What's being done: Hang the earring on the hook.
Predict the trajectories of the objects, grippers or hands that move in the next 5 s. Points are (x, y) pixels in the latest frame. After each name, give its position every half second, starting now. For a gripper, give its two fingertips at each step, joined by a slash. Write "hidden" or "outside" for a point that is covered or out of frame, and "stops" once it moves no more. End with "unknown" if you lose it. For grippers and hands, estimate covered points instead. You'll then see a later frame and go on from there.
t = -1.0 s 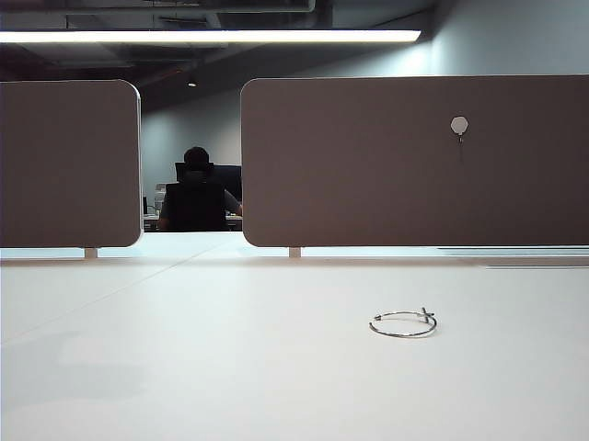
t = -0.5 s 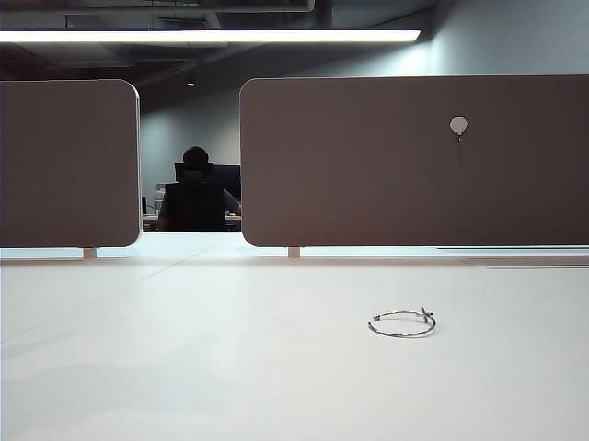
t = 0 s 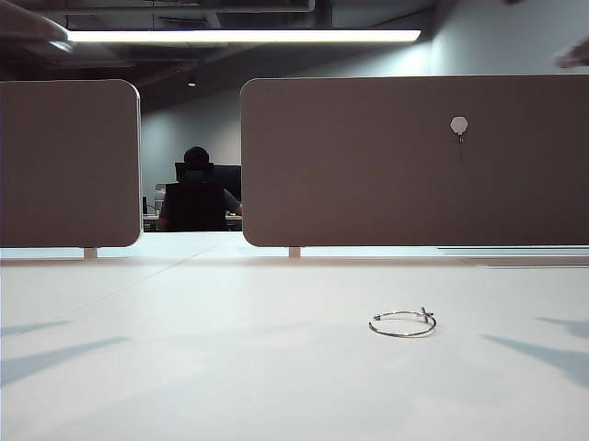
silver hoop earring: (403, 323) (403, 323) (417, 323) (422, 321) (428, 219) (435, 87) (453, 93) (460, 118) (457, 150) (455, 155) (458, 157)
robot's left gripper: (72, 42)/outside (197, 143)/(253, 91) (184, 166)/(241, 120) (181, 171)/(239, 126) (180, 166)/(238, 125) (207, 29)/outside (272, 31)/outside (281, 87)/(334, 57) (281, 88)/(334, 58) (281, 91)/(334, 61) (280, 93)/(333, 64)
robot's right gripper: outside/(560, 59) (407, 239)/(473, 259) (427, 324)/(469, 321) (452, 330)/(456, 329) (445, 299)/(448, 299) (456, 74)/(458, 74) (496, 59)/(498, 59) (471, 123)/(473, 122) (472, 144)/(474, 144) (461, 148)/(486, 142) (473, 120)/(496, 114)

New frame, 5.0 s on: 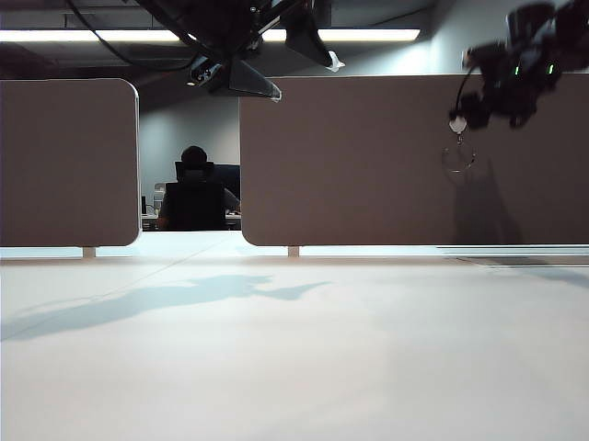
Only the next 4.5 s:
robot's left gripper: (280, 93)/(333, 64) outside outside outside outside (7, 136)/(11, 133) (6, 187)/(11, 185) (4, 199)/(8, 197) outside outside
robot's right gripper: (473, 121)/(496, 115) (469, 90)/(471, 90) (462, 25)/(463, 25) outside outside outside outside outside outside outside

